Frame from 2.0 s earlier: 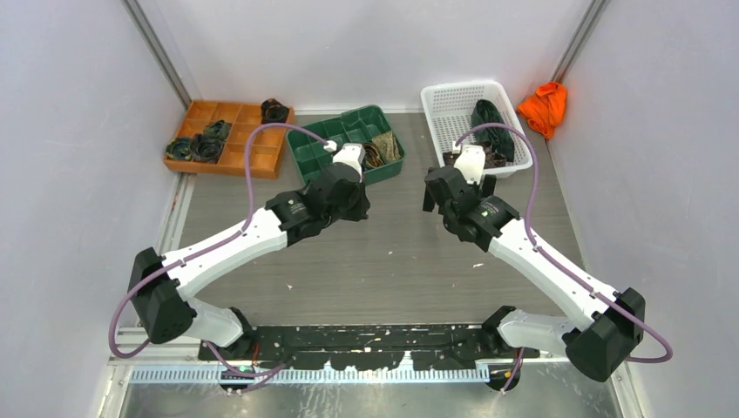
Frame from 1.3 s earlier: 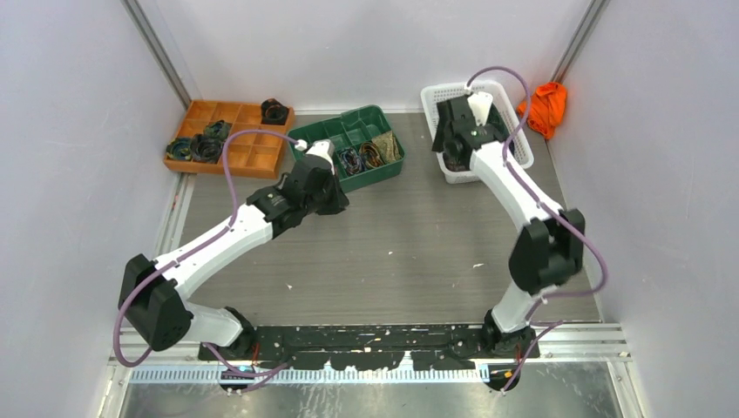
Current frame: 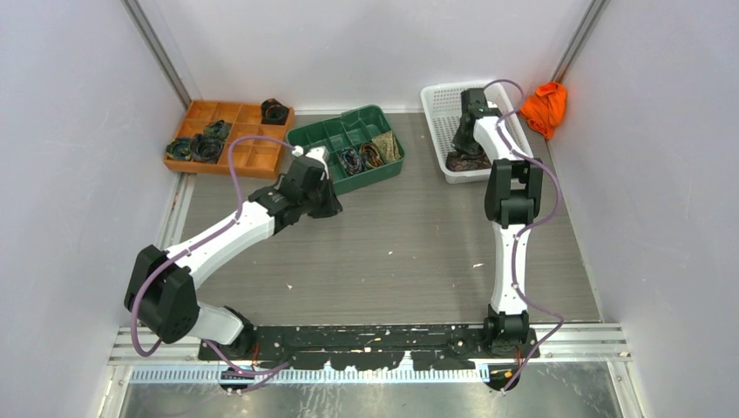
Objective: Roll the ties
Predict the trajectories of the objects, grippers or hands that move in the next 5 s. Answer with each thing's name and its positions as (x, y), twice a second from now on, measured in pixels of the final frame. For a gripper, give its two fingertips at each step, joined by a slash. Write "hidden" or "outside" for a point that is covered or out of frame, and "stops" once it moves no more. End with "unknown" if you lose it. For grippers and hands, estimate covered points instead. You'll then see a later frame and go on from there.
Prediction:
brown patterned tie: (471, 159) (473, 137) (452, 167) (401, 247) (356, 277) (375, 257) (395, 230) (382, 213) (383, 217) (402, 242) (423, 245)
robot's left gripper: (339, 207)/(340, 207) (334, 209)/(335, 209) (323, 207)/(325, 207) (291, 218)/(292, 218) (272, 227)/(274, 227) (279, 224)/(281, 224) (361, 237)/(362, 237) (402, 234)/(403, 234) (395, 225)/(396, 225) (331, 202)/(333, 202) (362, 223)/(364, 223)
robot's right gripper: (459, 152)/(460, 152) (463, 114)/(464, 114) (463, 120)/(464, 120) (393, 214)/(394, 213) (313, 278)/(313, 278) (379, 202)/(380, 202) (376, 192)/(377, 192) (353, 173)/(353, 173) (358, 177)/(359, 177) (383, 220)/(383, 220) (428, 217)/(428, 217)

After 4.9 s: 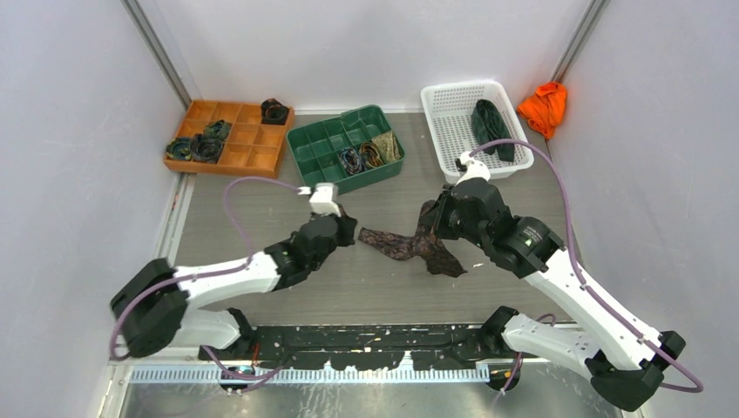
brown patterned tie: (423, 245) (428, 247) (427, 246) (416, 243) (401, 253) (402, 256) (405, 257) (405, 257) (405, 257) (398, 252) (397, 249)
robot's left gripper: (353, 218)/(355, 218) (390, 224)/(392, 224) (386, 240)/(388, 240) (341, 242)/(343, 241) (287, 241)/(289, 240) (318, 238)/(319, 238) (349, 237)/(351, 237) (332, 245)/(334, 244) (321, 242)/(323, 241) stops
robot's right gripper: (423, 218)/(423, 218) (436, 216)/(436, 216) (433, 213)/(433, 213) (427, 218)/(428, 218) (402, 233)/(402, 233) (404, 231)/(405, 231) (449, 231)/(475, 240) (426, 242)/(452, 245) (406, 269)/(430, 265) (410, 272)/(410, 272) (428, 222)/(431, 223)

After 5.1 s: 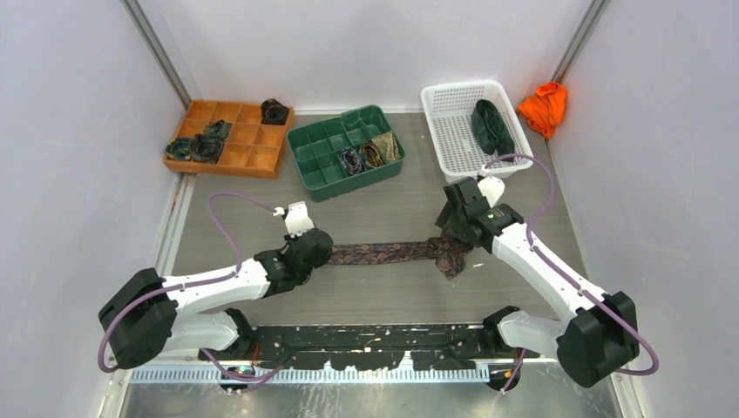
brown patterned tie: (403, 252) (403, 252) (403, 251) (386, 252) (361, 254) (356, 253) (356, 253) (364, 248) (381, 242) stops
robot's left gripper: (318, 242)/(319, 242) (322, 241)/(323, 241) (309, 230)/(311, 229) (286, 226)/(288, 225) (295, 235)/(297, 235) (305, 252)/(306, 251) stops
robot's right gripper: (443, 222)/(464, 233) (442, 228)/(450, 230) (413, 251)/(414, 251) (336, 255)/(336, 255) (373, 239)/(388, 236) (387, 273)/(405, 268) (386, 273)/(392, 272) (411, 251)/(416, 253) (468, 218)/(474, 221) (415, 243)/(419, 244) (466, 228)/(471, 230)

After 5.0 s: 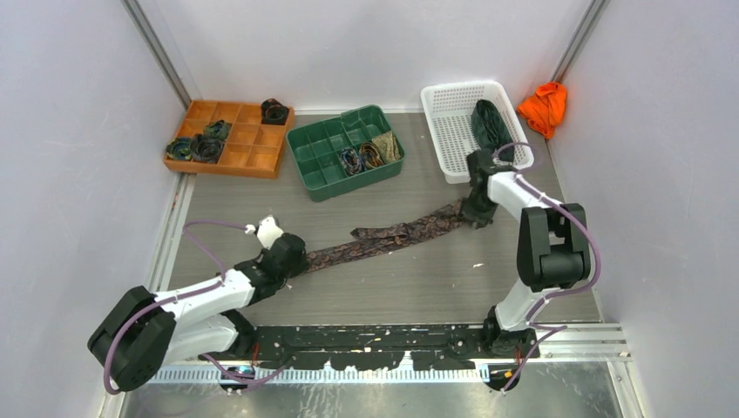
robot's left gripper: (302, 256)/(303, 255) (293, 248)/(294, 247) (260, 235)/(262, 234) (254, 240)/(255, 239) (255, 240)/(256, 240) (256, 242)/(257, 241) (265, 243)/(266, 242) (267, 242)/(268, 241) (269, 243)/(270, 242) (270, 243)/(272, 242) (278, 243)/(280, 242)
robot's right gripper: (470, 226)/(475, 228) (401, 212)/(415, 212) (344, 229)/(357, 225) (354, 232)/(361, 231) (365, 224)/(365, 224) (444, 218)/(447, 219) (457, 213)/(465, 215) (448, 222)/(460, 225) (447, 229)/(453, 229) (449, 213)/(449, 213) (470, 231)/(475, 233)

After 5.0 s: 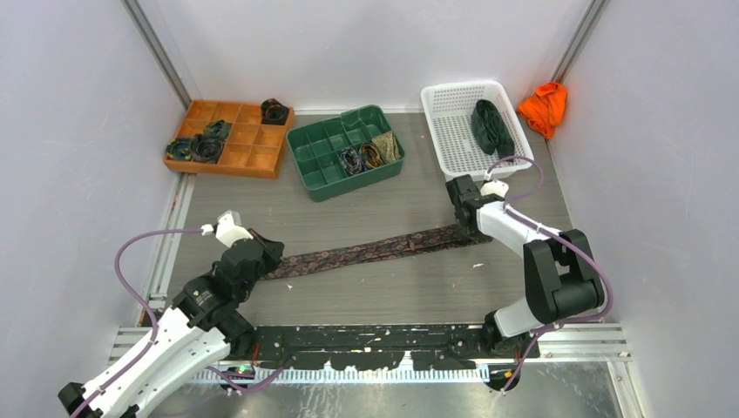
brown patterned tie: (379, 249) (379, 249) (380, 249) (382, 249) (385, 247) (385, 247) (385, 247) (385, 247) (385, 247) (386, 247) (396, 246)
robot's right gripper: (474, 233)/(479, 236) (475, 239)/(486, 245) (475, 248)/(482, 252) (477, 232)/(484, 235) (466, 220)/(472, 223) (462, 218)/(468, 221) (453, 204)/(462, 208) (434, 214)/(438, 215) (428, 214)/(428, 215) (429, 227)/(429, 227) (467, 222)/(468, 222)

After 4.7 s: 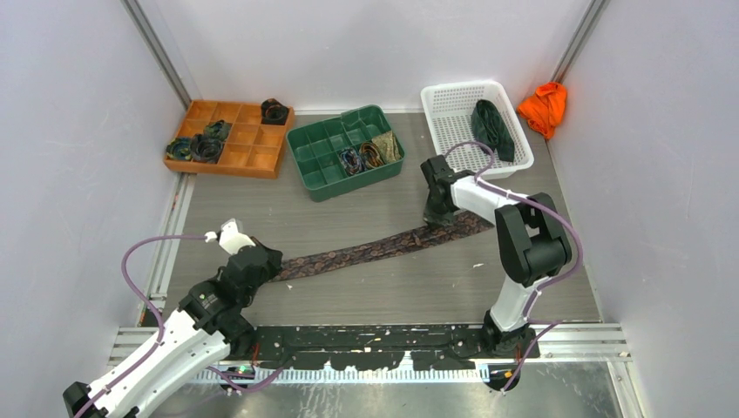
brown patterned tie: (389, 246) (403, 246) (416, 246) (418, 246) (418, 246) (448, 242) (473, 239) (473, 239) (473, 239) (475, 232) (476, 226)
robot's left gripper: (277, 253)/(279, 252) (277, 250)/(279, 249) (273, 249)/(275, 248) (272, 247)/(273, 247) (270, 248)/(272, 247) (270, 248)/(271, 247) (263, 249)/(264, 248) (255, 238)/(257, 237) (282, 227)/(284, 226) (292, 226)/(294, 225) (294, 227)/(296, 226)
robot's right gripper: (434, 226)/(434, 226) (493, 221)/(494, 221) (458, 190)/(459, 190) (402, 230)/(403, 230) (402, 245)/(403, 245) (438, 236)/(439, 236) (441, 219)/(444, 219) (437, 237)/(439, 237) (509, 253)/(511, 255) (527, 259)/(529, 261) (534, 223)/(535, 224)

